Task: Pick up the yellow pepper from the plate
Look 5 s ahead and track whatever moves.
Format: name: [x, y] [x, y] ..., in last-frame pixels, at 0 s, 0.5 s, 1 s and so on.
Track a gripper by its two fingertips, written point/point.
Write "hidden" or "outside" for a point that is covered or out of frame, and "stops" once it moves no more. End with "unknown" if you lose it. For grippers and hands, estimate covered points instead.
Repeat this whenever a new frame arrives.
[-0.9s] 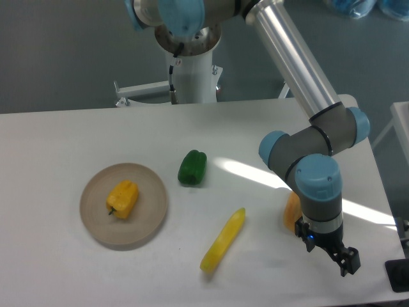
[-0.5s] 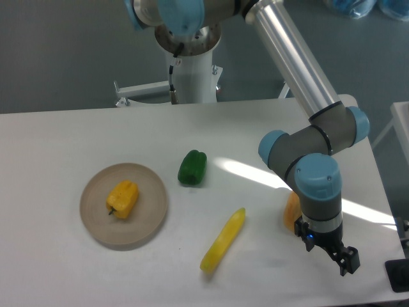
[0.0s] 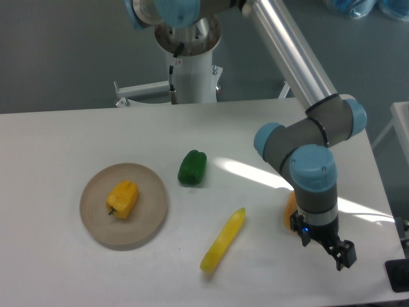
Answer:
gripper: [342, 268]/[309, 246] [327, 240]/[294, 220] [290, 194]/[257, 176] [230, 178]/[195, 166] [179, 182]/[146, 169] [151, 193]/[120, 179] [143, 196]/[114, 181] [141, 197]/[113, 182] [138, 201]/[113, 188] [132, 199]/[119, 192] [130, 199]/[116, 192]

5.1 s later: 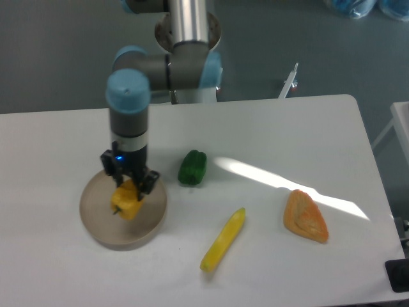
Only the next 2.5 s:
yellow pepper: [127, 199] [194, 195] [260, 192] [301, 187] [305, 182] [305, 180]
gripper: [130, 198]/[117, 191] [216, 191]/[201, 184] [287, 189]/[271, 182] [314, 189]/[297, 182] [319, 178]/[304, 171] [318, 179]/[303, 173]

